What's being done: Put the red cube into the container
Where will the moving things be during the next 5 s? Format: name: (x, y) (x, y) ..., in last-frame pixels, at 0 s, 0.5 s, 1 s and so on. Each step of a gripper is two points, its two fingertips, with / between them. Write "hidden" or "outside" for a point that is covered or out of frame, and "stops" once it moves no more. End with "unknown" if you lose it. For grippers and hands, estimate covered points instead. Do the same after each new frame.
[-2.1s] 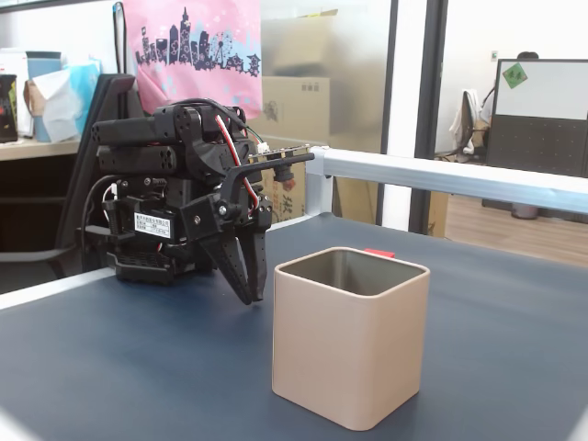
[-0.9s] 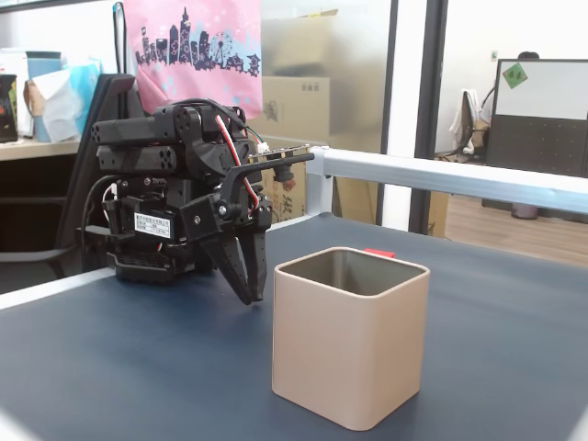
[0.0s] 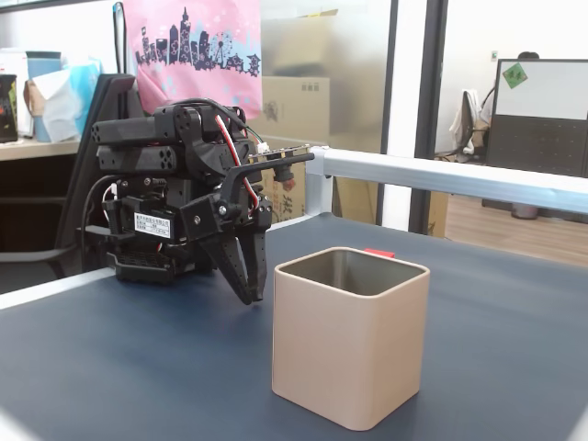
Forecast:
red cube: (374, 267) (374, 267) (374, 267) (374, 267) (374, 267) (374, 267) (374, 267) (374, 267) (375, 267) (389, 232) (407, 188)
black robot gripper: (248, 303)/(258, 300) (265, 299)/(275, 294) (286, 284)/(295, 280) (311, 242)/(323, 236) (338, 230)/(356, 213) (353, 245)/(374, 219) (358, 263)/(379, 236) (364, 272)/(384, 247) (367, 274)/(382, 261) (382, 239)/(395, 228) (400, 194)/(412, 183)

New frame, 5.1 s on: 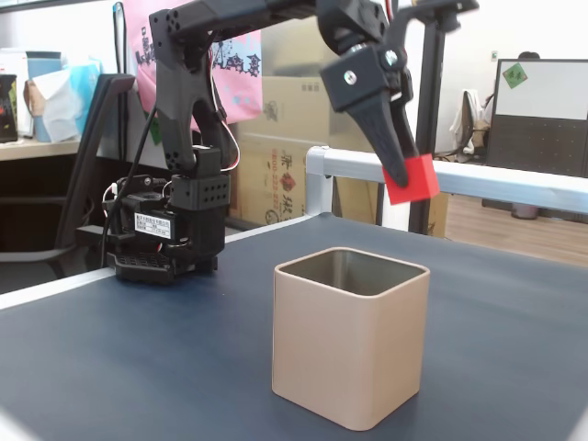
red cube: (411, 179) (379, 204) (360, 223) (356, 229) hidden hidden hidden hidden hidden hidden hidden
black robot gripper: (403, 186)/(415, 174) (365, 212)/(392, 195) (342, 231)/(377, 212) (337, 237)/(374, 218) (337, 238)/(377, 227) (331, 239)/(384, 226) (327, 239)/(390, 220) (344, 221)/(386, 208) (359, 205)/(370, 202) (314, 243)/(324, 240) (278, 278)/(288, 273)

